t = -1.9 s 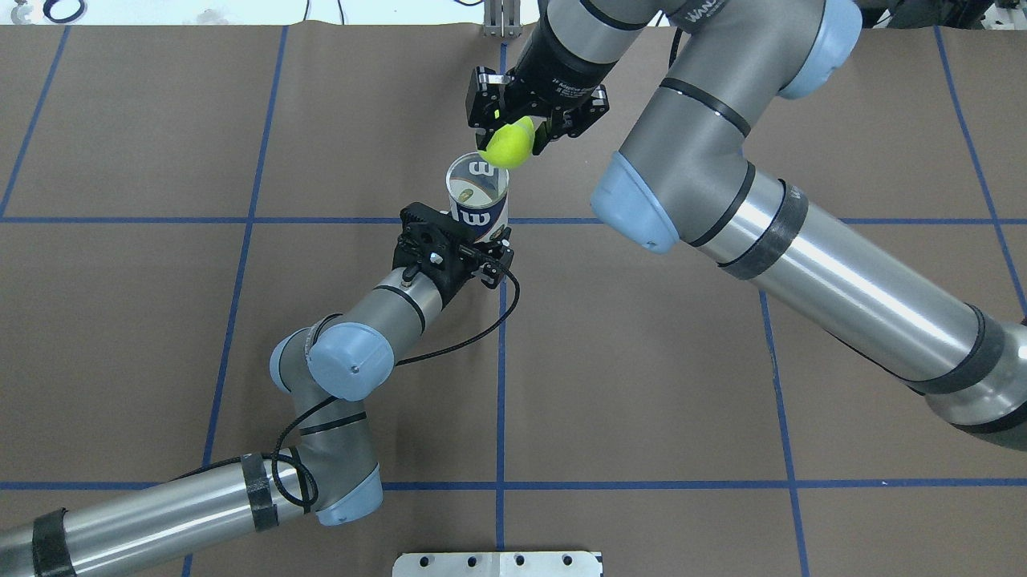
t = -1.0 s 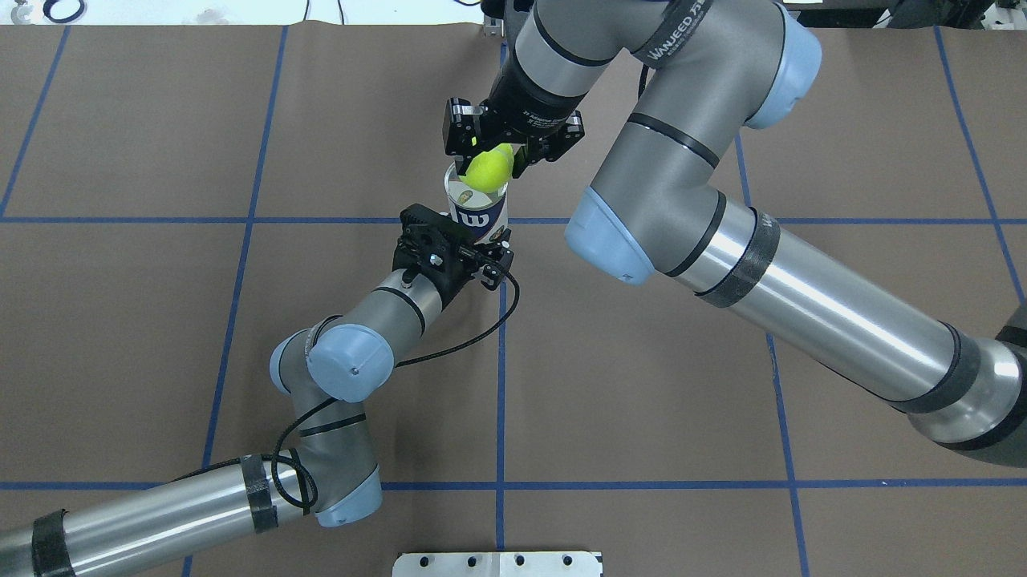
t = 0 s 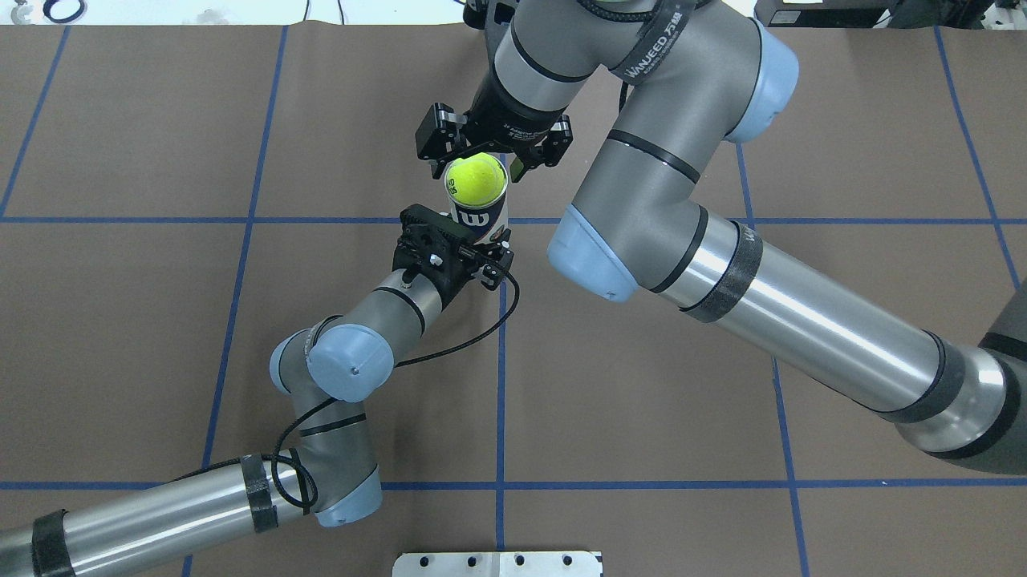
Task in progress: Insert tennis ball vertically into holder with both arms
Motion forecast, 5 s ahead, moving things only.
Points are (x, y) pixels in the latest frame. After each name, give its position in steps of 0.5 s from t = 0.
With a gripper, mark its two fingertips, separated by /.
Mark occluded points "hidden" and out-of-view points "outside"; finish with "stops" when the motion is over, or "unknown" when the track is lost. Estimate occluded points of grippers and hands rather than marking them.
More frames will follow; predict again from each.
yellow tennis ball: (475, 180) (475, 179) (475, 179) (475, 178) (475, 178) (475, 181) (476, 206) stops
robot's left gripper: (462, 212)/(505, 233) (454, 213)/(505, 238) (453, 214)/(505, 240) (452, 214)/(504, 239) (452, 213)/(503, 239) (452, 214)/(503, 239) (449, 215)/(501, 240) (448, 215)/(499, 241) (446, 216)/(498, 241) (435, 219)/(486, 245) (428, 223)/(479, 249)
robot's right gripper: (438, 174)/(509, 177) (438, 173)/(509, 176) (442, 163)/(509, 167) (473, 154)/(485, 155) (483, 139)/(483, 139) (480, 148)/(480, 148) (472, 167)/(472, 167) (470, 167)/(470, 167) (464, 159)/(464, 159) stops

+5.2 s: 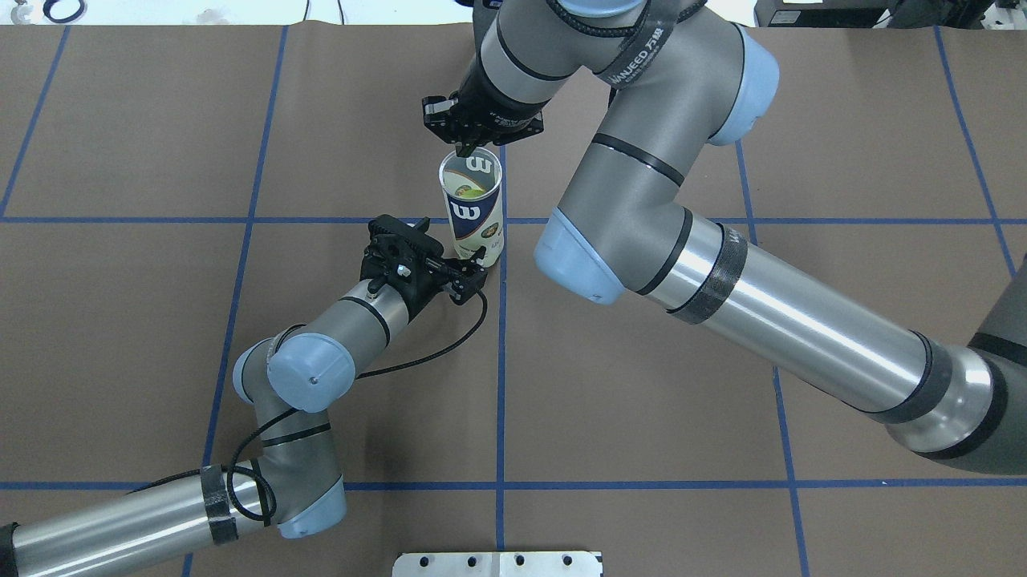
robot's left gripper: (429, 223)/(480, 250) (442, 248)/(492, 276) (421, 283)/(470, 316) (369, 266)/(419, 304) (268, 158)/(323, 188) (202, 94)/(265, 120) (75, 105)/(143, 120) outside outside outside outside
robot's right gripper: (461, 151)/(462, 151) (463, 139)/(473, 139) (490, 93)/(502, 95) (606, 35)/(657, 48) (795, 39)/(851, 40) (897, 74)/(951, 72) (944, 119)/(1002, 116) (976, 153)/outside outside outside outside

